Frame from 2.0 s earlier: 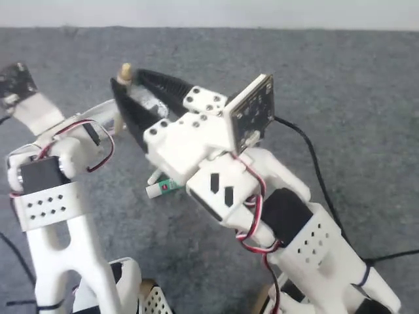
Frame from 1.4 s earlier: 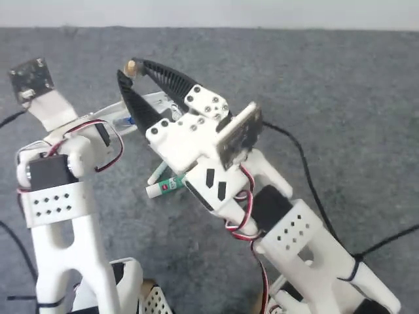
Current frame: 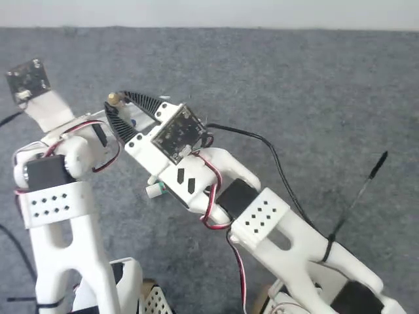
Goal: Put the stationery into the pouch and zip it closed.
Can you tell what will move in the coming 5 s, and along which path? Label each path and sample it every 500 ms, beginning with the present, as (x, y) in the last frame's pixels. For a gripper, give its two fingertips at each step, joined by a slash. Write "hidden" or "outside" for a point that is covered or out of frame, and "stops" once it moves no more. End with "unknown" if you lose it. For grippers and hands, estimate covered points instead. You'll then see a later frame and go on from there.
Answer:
translucent mesh zipper pouch: (123, 120) (122, 120) (122, 120) (116, 123) (109, 126) stops
beige pen: (115, 116) (105, 126) (103, 126) (97, 129) (91, 131) stops
lilac eraser with barcode sleeve: hidden hidden (189, 157) (189, 157) (189, 157) (189, 157) (189, 157) (189, 157) (191, 158) (195, 161) (198, 159)
left gripper: (91, 139)/(94, 133) (90, 139)/(93, 134) (90, 139)/(93, 134) (83, 141)/(86, 135) (76, 142)/(78, 137) stops
right gripper: (106, 103)/(120, 93) (107, 103)/(125, 85) (139, 66)/(160, 51) (156, 100)/(176, 86) (172, 133)/(193, 122) (178, 147)/(200, 138) (179, 148)/(201, 142) (179, 149)/(203, 145) (181, 150)/(202, 148) (185, 151)/(203, 150) (188, 148)/(204, 146)

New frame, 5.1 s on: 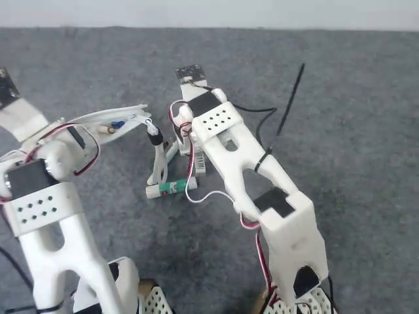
translucent mesh zipper pouch: (106, 127) (106, 127) (106, 127) (111, 125) (118, 121) (118, 122) (118, 123) (118, 123) (119, 122) (115, 124) (109, 126)
beige pen: (89, 132) (89, 132) (89, 132) (94, 131) (102, 128) (102, 129) (102, 129) (102, 129) (104, 127) (104, 126) (101, 127)
lilac eraser with barcode sleeve: (198, 158) (192, 166) (189, 171) (191, 167) (183, 154) (163, 139) (143, 124) (129, 117) (125, 123) hidden hidden
left gripper: (73, 143)/(75, 137) (73, 143)/(75, 137) (73, 143)/(75, 137) (77, 142)/(80, 136) (84, 140)/(86, 135) (84, 140)/(87, 135) (84, 140)/(87, 135) (84, 140)/(87, 135) (85, 140)/(88, 135) (81, 142)/(83, 136) (74, 143)/(77, 138)
right gripper: (189, 147)/(204, 145) (181, 151)/(197, 148) (177, 154)/(194, 150) (178, 152)/(195, 147) (170, 144)/(186, 138) (148, 131)/(166, 124) (127, 117)/(145, 110) (112, 113)/(130, 103) (108, 124)/(124, 107) (117, 134)/(135, 114) (141, 130)/(161, 114)

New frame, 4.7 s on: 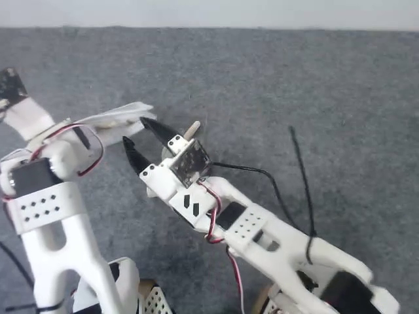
pastel blue and peach pen: (174, 153) (174, 153) (174, 153) (174, 153) (174, 153) (174, 153) (183, 156) (183, 156) (181, 145) (183, 143) (185, 157)
green and white glue stick: (172, 188) (172, 188) (172, 188) (172, 188) (172, 188) (172, 188) (175, 195) (178, 200) stops
right gripper: (124, 137)/(141, 118) (153, 124)/(174, 111) (165, 130)/(188, 124) (178, 136)/(201, 136) (183, 131)/(204, 134) (183, 128)/(201, 132) (188, 128)/(199, 131) (187, 122)/(198, 125) (185, 112)/(196, 115) (184, 107)/(196, 109) (185, 115)/(197, 117)

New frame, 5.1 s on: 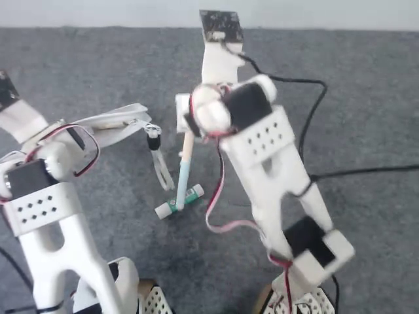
pastel blue and peach pen: (186, 160) (182, 171) (159, 146) (141, 137) (139, 131) (128, 130) (117, 130) (109, 128) (105, 127) stops
right gripper: (185, 118)/(198, 119) (184, 129)/(197, 128) (168, 120)/(183, 117) (157, 131)/(172, 123) (158, 127)/(174, 118) (155, 126)/(174, 113) (152, 126)/(175, 107) (148, 129)/(169, 112) (146, 138)/(162, 128) (148, 165)/(168, 155) (156, 193)/(180, 185)

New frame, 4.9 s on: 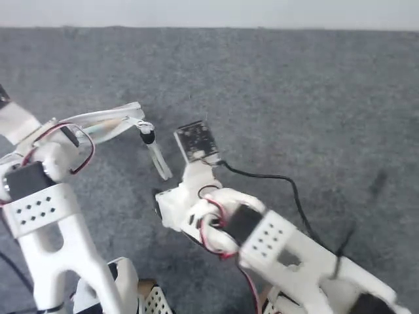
translucent mesh zipper pouch: (102, 126) (102, 126) (102, 126) (102, 126) (103, 126) (106, 126) (108, 126) (153, 138) (158, 141) stops
pastel blue and peach pen: (103, 126) (103, 126) (103, 126) (103, 126) (104, 126) (106, 126) (109, 126) (156, 139) (161, 144) stops
green and white glue stick: hidden hidden (180, 202) (183, 205) (187, 207) (193, 207) (198, 207) (205, 207) (189, 183) (167, 149) (156, 132)
left gripper: (67, 142)/(70, 137) (67, 142)/(70, 137) (67, 142)/(70, 137) (67, 142)/(70, 137) (69, 142)/(72, 137) (72, 142)/(74, 137) (75, 142)/(77, 137) (111, 139)/(115, 134) (117, 141)/(121, 136) stops
right gripper: (155, 191)/(178, 183) (163, 198)/(188, 190) (175, 194)/(198, 189) (182, 192)/(199, 195) (186, 190)/(201, 194) (188, 187)/(204, 188) (191, 184)/(206, 183) (196, 182)/(213, 180) (184, 159)/(204, 150) (167, 128)/(187, 117) (156, 115)/(174, 104)

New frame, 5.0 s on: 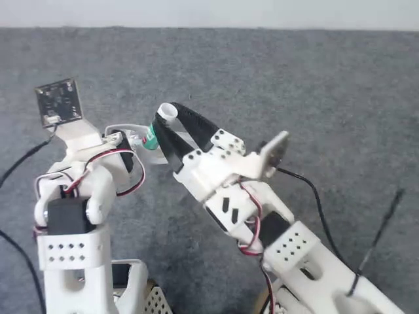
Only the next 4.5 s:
translucent mesh zipper pouch: (158, 143) (159, 139) (158, 143) (148, 140) (138, 139) (136, 139) (136, 139) (136, 139) (136, 140) (138, 142)
pastel blue and peach pen: (161, 145) (162, 141) (160, 143) (151, 141) (141, 140) (139, 139) (139, 139) (139, 139) (139, 140) (137, 144)
green and white glue stick: (156, 132) (160, 131) (159, 144) (141, 140) (129, 139) stops
left gripper: (118, 143)/(122, 137) (119, 143)/(123, 137) (118, 143)/(122, 137) (108, 143)/(112, 138) (99, 143)/(103, 138) stops
right gripper: (156, 115)/(174, 104) (156, 119)/(172, 107) (173, 133)/(193, 114) (177, 141)/(197, 124) (178, 162)/(196, 145) (171, 166)/(189, 151) (168, 165)/(187, 150) (168, 161)/(186, 145) (167, 161)/(184, 150) (165, 177)/(179, 167)

